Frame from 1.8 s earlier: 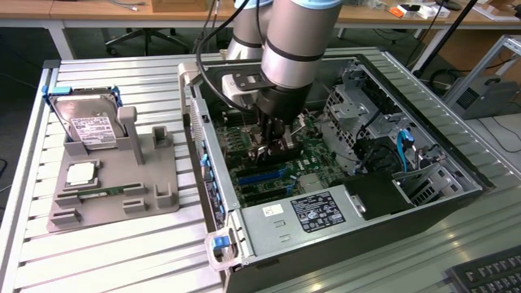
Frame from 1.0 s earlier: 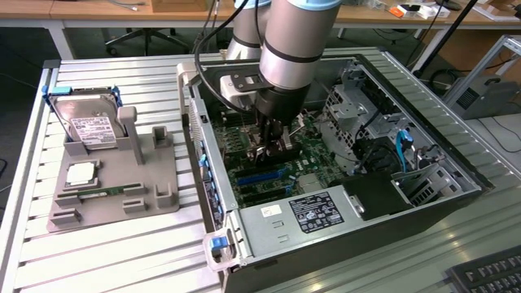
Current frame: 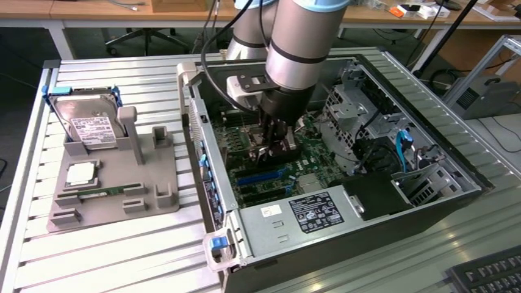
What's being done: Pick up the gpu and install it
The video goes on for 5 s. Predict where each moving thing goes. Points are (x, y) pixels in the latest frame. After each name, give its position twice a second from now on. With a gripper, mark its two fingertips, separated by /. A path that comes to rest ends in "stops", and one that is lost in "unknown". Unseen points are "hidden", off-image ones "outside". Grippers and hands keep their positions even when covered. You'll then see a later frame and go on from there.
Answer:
black graphics card: (277, 155) (278, 157) (278, 159) (278, 160) (277, 162) (276, 163) (275, 163) stops
gripper: (265, 150)/(269, 157) (267, 151)/(270, 158) (268, 154)/(272, 161) (269, 157)/(272, 164) (268, 158)/(271, 165) (266, 157)/(269, 164) (264, 157)/(267, 165) (262, 158)/(265, 165) stops

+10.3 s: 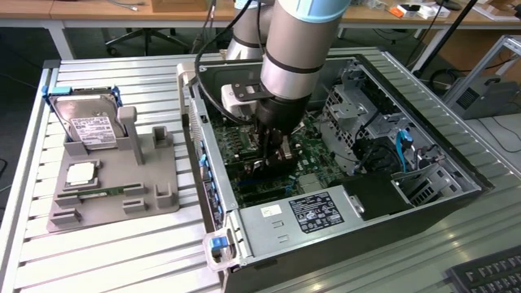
gripper: (262, 157)/(266, 167) (265, 154)/(266, 155) (274, 153)/(274, 153) (283, 151)/(283, 151) (287, 151)/(287, 151) (287, 151)/(287, 151) (282, 152)/(282, 152) (269, 153)/(269, 153) (261, 153)/(261, 153) (255, 155)/(256, 156) (251, 157)/(251, 157)

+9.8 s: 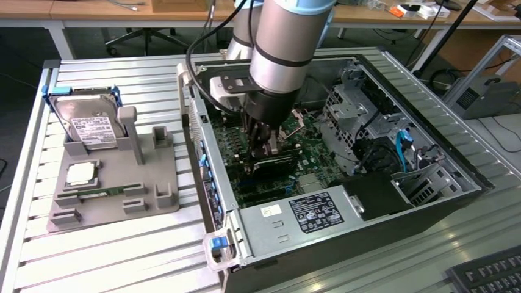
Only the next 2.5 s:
gripper: (251, 159)/(251, 160) (251, 162)/(251, 162) (252, 157)/(252, 157) (255, 149)/(255, 150) (264, 148)/(264, 148) (272, 146)/(272, 147)

